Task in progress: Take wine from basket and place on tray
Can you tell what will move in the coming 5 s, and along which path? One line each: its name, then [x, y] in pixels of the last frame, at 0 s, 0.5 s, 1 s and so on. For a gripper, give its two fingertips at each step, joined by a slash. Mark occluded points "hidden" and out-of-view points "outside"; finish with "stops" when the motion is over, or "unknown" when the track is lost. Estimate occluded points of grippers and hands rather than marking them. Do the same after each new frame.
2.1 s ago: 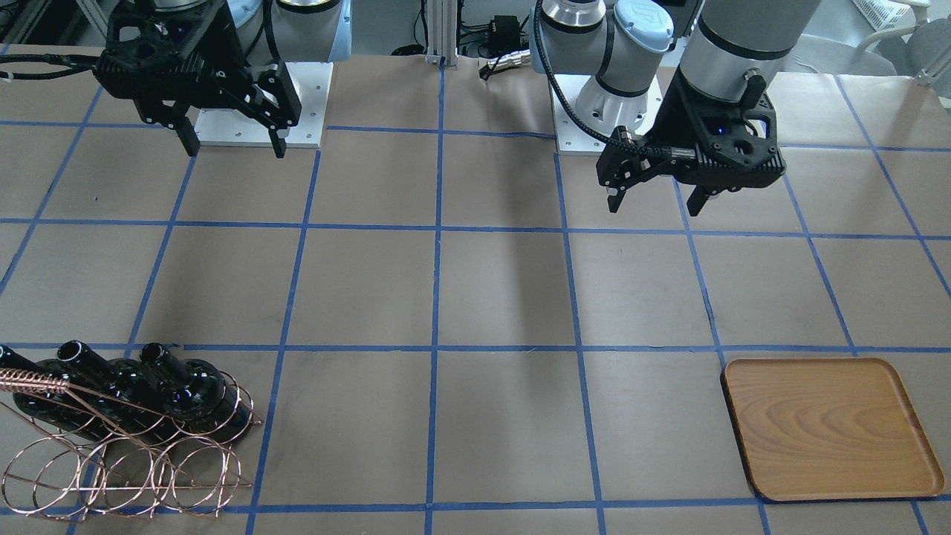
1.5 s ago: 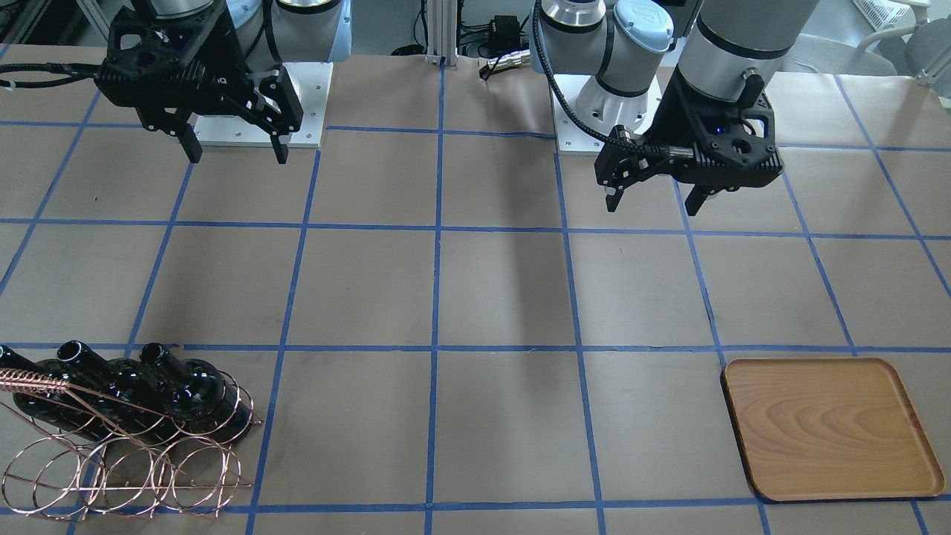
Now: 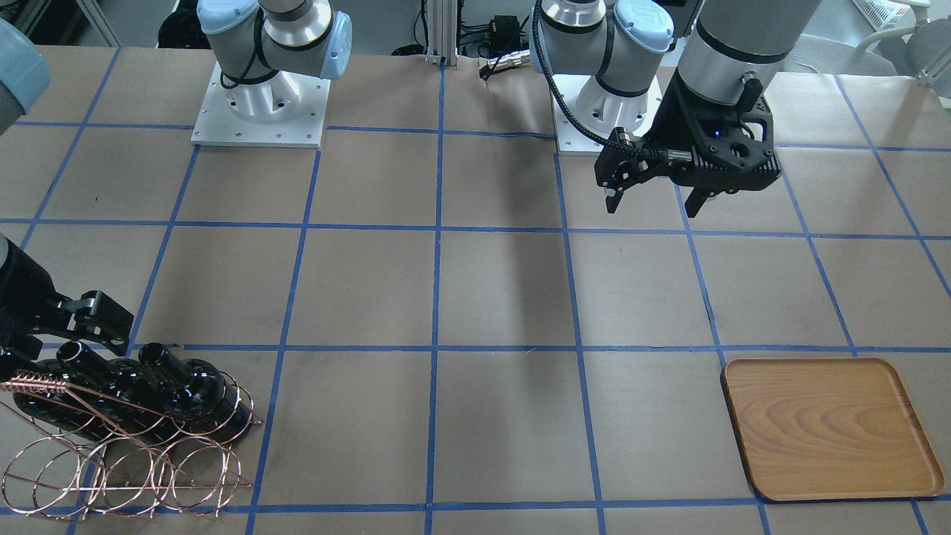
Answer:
dark wine bottle: [122, 386] [110, 382] [98, 377] [92, 339] [135, 284] [259, 272] [364, 272] [469, 272] [517, 277] [540, 284] [562, 292]
robot's left gripper: [684, 215]/[612, 210] [684, 216]/[613, 211] [683, 216]/[611, 211] [683, 218]/[612, 213] [689, 217]/[618, 213] [700, 217]/[628, 214] [743, 225]/[674, 226] [769, 233]/[699, 233] [774, 234]/[703, 234] [774, 231]/[703, 231] [788, 235]/[717, 235]
robot's right gripper: [125, 332]/[43, 334] [120, 339]/[64, 341] [82, 342]/[51, 342] [15, 298]/outside [96, 221]/[62, 217] [256, 224]/[229, 217] [393, 224]/[369, 215] [487, 217]/[466, 207] [539, 229]/[520, 217] [564, 236]/[545, 223] [571, 240]/[547, 225]

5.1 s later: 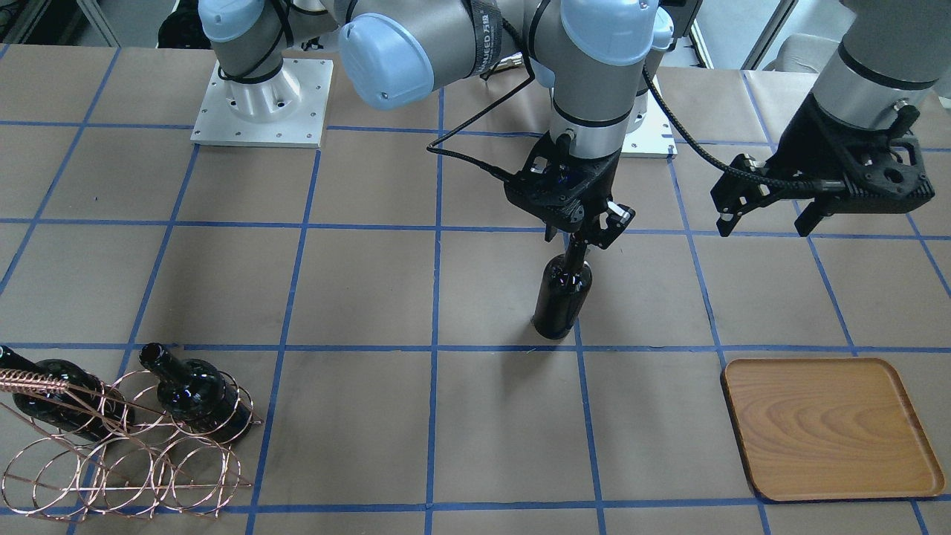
robot's left gripper: [792, 236]/[722, 235] [804, 236]/[735, 236] [795, 237]/[726, 236] [740, 238]/[672, 238] [641, 228]/[574, 225] [613, 236]/[549, 232] [608, 245]/[548, 241] [595, 248]/[556, 245] [582, 252]/[569, 251] [581, 251]/[580, 251] [607, 246]/[559, 243]
robot's right gripper: [573, 242]/[546, 225] [584, 230]/[527, 199] [498, 186]/[429, 162] [379, 141]/[299, 122] [331, 134]/[244, 123] [282, 124]/[190, 123] [248, 124]/[154, 122] [243, 134]/[148, 130] [211, 138]/[114, 130] [224, 130]/[131, 123] [239, 122]/[149, 112]

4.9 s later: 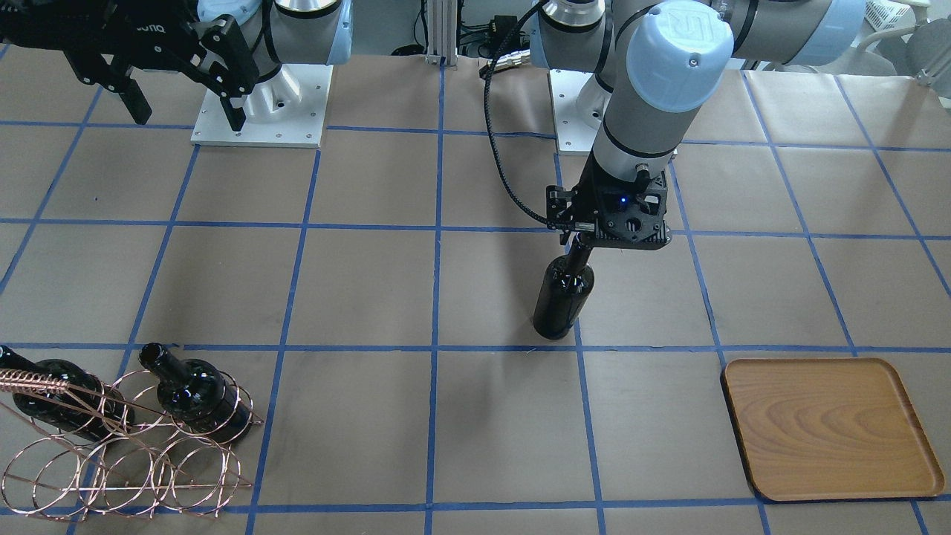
dark wine bottle: [565, 293] [565, 293] [567, 293] [570, 294] [660, 322] [758, 352] [834, 377] [871, 393] [872, 400] [871, 407] [871, 410]
robot's left gripper: [602, 248]/[562, 245] [615, 249]/[554, 245] [603, 260]/[562, 258] [595, 262]/[573, 261] [654, 272]/[629, 272] [800, 309]/[772, 307] [909, 341]/[881, 337] [940, 366]/[914, 361] [941, 376]/[915, 371] [938, 383]/[912, 377] outside/[904, 354]

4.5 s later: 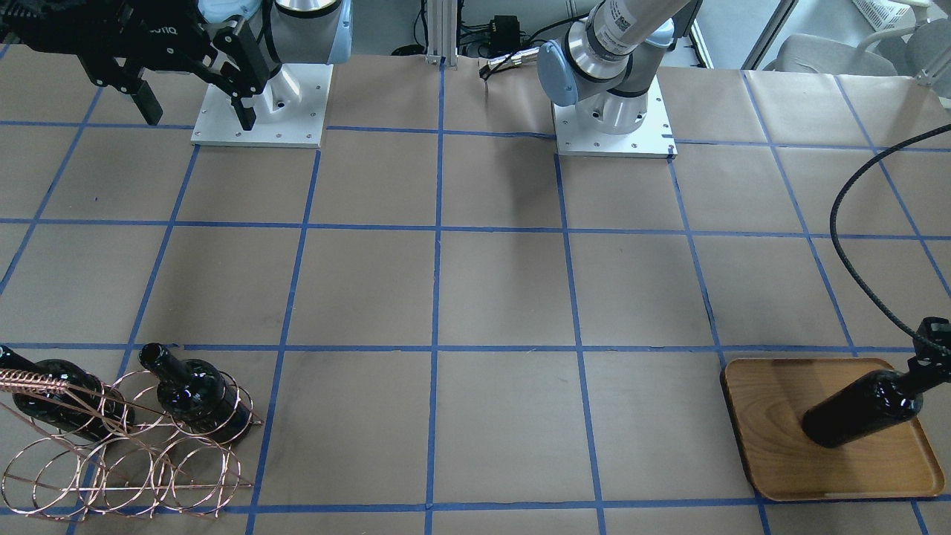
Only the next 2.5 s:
robot's left gripper: [938, 383]/[912, 378] outside/[904, 354] [935, 299]/[855, 289] [813, 239]/[737, 237] [753, 192]/[678, 189] [725, 168]/[651, 161]

